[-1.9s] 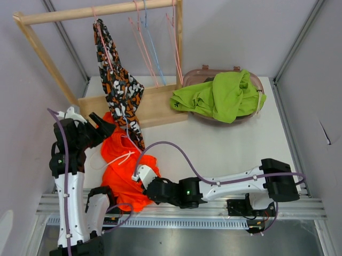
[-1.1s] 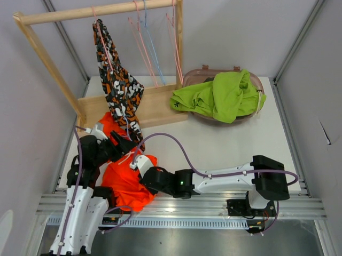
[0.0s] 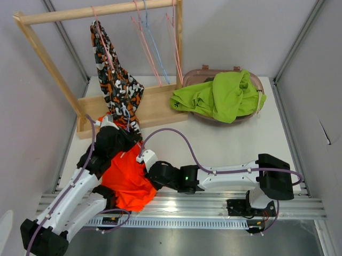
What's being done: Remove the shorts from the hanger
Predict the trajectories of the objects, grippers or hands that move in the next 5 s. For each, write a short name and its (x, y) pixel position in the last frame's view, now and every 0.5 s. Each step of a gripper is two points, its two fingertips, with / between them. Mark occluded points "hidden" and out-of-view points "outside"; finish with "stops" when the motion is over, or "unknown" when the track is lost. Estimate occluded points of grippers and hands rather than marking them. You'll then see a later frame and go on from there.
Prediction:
orange shorts: (125, 167) (111, 149) (92, 138) (105, 142) (118, 150) (165, 134) (228, 89) (241, 77) (224, 94) stops
blue wire hanger: (123, 134) (105, 116) (87, 107) (96, 104) (93, 88) (104, 107) (114, 127) (117, 128) (122, 124) (122, 121) (124, 116)
robot's left gripper: (139, 137)/(139, 137) (117, 112)/(117, 112) (104, 97)/(104, 97) (114, 97)/(114, 97) (117, 81)/(117, 81) (119, 91)/(119, 91) (132, 128)/(132, 128) (136, 132)/(136, 132) (141, 126)/(141, 126) (140, 123)/(140, 123) (145, 115)/(145, 115)
robot's right gripper: (149, 178)/(149, 178) (146, 182)/(146, 182) (147, 182)/(147, 182) (119, 136)/(119, 136) (134, 139)/(134, 139) (174, 104)/(174, 104) outside outside (220, 81)/(230, 84) (222, 68)/(242, 72) (180, 108)/(180, 108)

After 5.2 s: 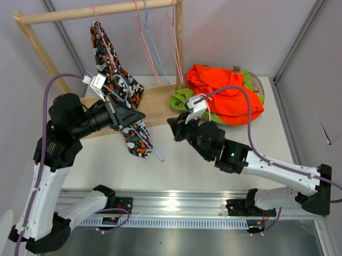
blue wire hanger: (125, 114) (126, 122) (119, 112) (101, 107) (94, 94) (91, 75) (81, 61) (76, 55) (74, 53) (71, 52) (48, 53)
robot's left gripper: (145, 115)/(145, 115) (145, 120)/(145, 120) (144, 117)/(144, 117) (114, 110)/(114, 110) (117, 83)/(117, 83) (108, 54)/(108, 54) (91, 47)/(91, 47) (81, 40)/(81, 40) (79, 38)/(79, 37) (84, 41)/(72, 32) (61, 38)/(60, 22)
robot's right gripper: (168, 119)/(168, 119) (135, 137)/(135, 137) (117, 148)/(117, 148) (131, 153)/(139, 148) (154, 148)/(175, 137) (177, 131)/(197, 125) (174, 127)/(193, 122) (169, 130)/(187, 124) (170, 130)/(188, 125) (172, 132)/(189, 127) (177, 135)/(194, 130)

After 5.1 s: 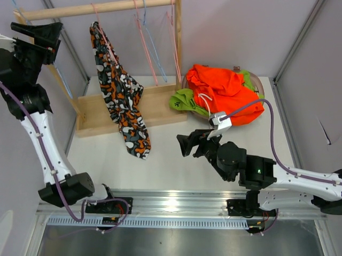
blue wire hanger: (46, 53) (68, 64) (75, 58) (84, 46) (86, 48) (86, 50) (80, 50) (78, 52) stops
robot's left gripper: (59, 40)/(60, 24) (74, 60)/(74, 60) (80, 43)/(80, 43) (86, 32)/(86, 32) (82, 39)/(85, 32) (72, 55)/(82, 39) (68, 49)/(79, 37) (98, 45)/(108, 35) (107, 48)/(117, 38) (114, 41)/(114, 41) (111, 30)/(111, 30)
robot's right gripper: (178, 135)/(195, 130) (182, 135)/(199, 131) (181, 134)/(199, 130) (182, 131)/(199, 127) (181, 131)/(198, 127) (182, 132)/(198, 129) (181, 135)/(198, 131) (184, 134)/(200, 131) (187, 131)/(204, 128) (188, 131)/(205, 129) (173, 124)/(190, 119)

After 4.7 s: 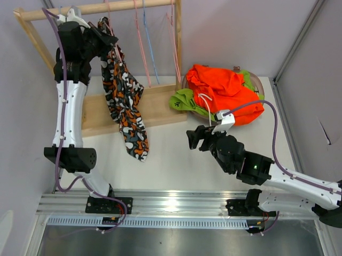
blue wire hanger: (75, 52) (76, 52) (76, 51) (76, 51) (76, 51) (77, 51) (78, 52) (80, 50) stops
camouflage patterned shorts: (124, 93) (124, 89) (125, 91) (129, 102) (137, 113) (148, 122) (157, 137) (223, 93) (234, 81) (228, 92) (228, 98)
pink wire hanger: (115, 42) (109, 41) (107, 42) (109, 49) (110, 66) (107, 86) (99, 90) (99, 94) (101, 93) (104, 85) (102, 58)
robot's left gripper: (116, 39)/(116, 39) (110, 34)/(110, 34) (111, 41)/(111, 41) (111, 43)/(111, 43) (111, 38)/(111, 38) (102, 76)/(102, 76) (94, 76)/(94, 76) (99, 80)/(99, 80) (100, 80)/(100, 80) (103, 74)/(103, 74) (99, 43)/(99, 43)
robot's right gripper: (188, 131)/(204, 128) (157, 119)/(175, 111) (113, 114)/(133, 104) (127, 127)/(127, 127) (140, 149)/(140, 149) (131, 106)/(131, 106) (164, 116)/(164, 116) (244, 18)/(244, 18) outside (220, 82)/(220, 82) (204, 95)/(219, 100)

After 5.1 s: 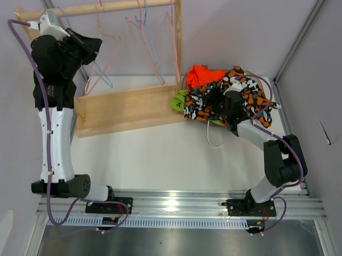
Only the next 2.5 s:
pink wire hanger: (102, 54) (106, 43) (118, 45) stops
robot's left gripper: (100, 40)/(100, 40) (106, 33)/(106, 33) (96, 42)/(109, 29) (85, 81)/(104, 78) (106, 130)/(123, 130) (106, 134)/(123, 134)
robot's right gripper: (204, 97)/(219, 102) (202, 113)/(217, 116) (208, 101)/(226, 103) (235, 104)/(254, 101) (238, 138)/(252, 135) (238, 141)/(252, 139)

